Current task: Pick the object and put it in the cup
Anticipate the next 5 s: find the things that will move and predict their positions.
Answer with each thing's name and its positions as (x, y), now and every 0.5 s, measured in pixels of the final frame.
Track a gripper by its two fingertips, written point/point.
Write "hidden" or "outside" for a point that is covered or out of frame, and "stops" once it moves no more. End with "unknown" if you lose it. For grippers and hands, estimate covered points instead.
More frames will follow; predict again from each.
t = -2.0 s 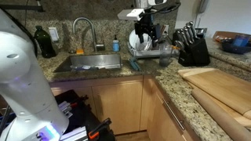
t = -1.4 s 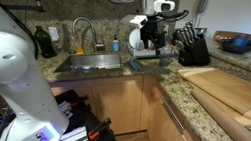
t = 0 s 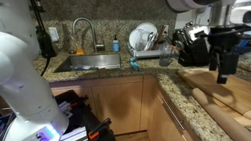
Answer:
wooden rolling pin: (224, 119) (224, 119) (224, 119) (224, 119) (224, 119) (224, 119) (224, 119) (225, 118) (230, 103) (236, 83) (242, 63)
black two-finger robot gripper: (213, 70)/(222, 83) (223, 81)/(230, 96) (243, 123)/(249, 139) (242, 125)/(245, 139) (240, 127)/(238, 139) (239, 129)/(231, 139) (241, 132)/(233, 139) (249, 130)/(244, 138) outside outside outside

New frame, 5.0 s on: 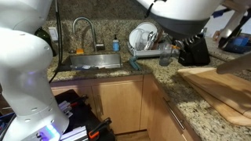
wooden rolling pin: (242, 63) (214, 24) (198, 9) (183, 11) (172, 15) (170, 18) (169, 18) (174, 17) (177, 19) (176, 18) (175, 16)
black two-finger robot gripper: outside outside outside (176, 0)/(180, 0) (173, 1)/(178, 2) (171, 2)/(176, 4) (170, 3)/(176, 4) (176, 1)/(181, 3) (182, 3)/(186, 4) (181, 2)/(186, 4) (179, 0)/(183, 2)

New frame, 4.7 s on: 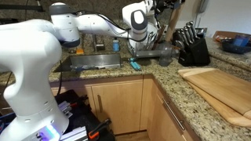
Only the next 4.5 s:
wooden rolling pin: (175, 16) (174, 15) (173, 15) (174, 15) (175, 21) (174, 25) (173, 29) (171, 33) (169, 37) (167, 42)
black two-finger robot gripper: (180, 0)/(184, 2) (178, 0)/(182, 2) (176, 0)/(180, 2) (177, 0)/(182, 2) (180, 5)/(185, 6) (180, 9)/(185, 10) (179, 13)/(183, 14) (178, 16)/(183, 18) (179, 15)/(184, 18) (181, 13)/(186, 19)

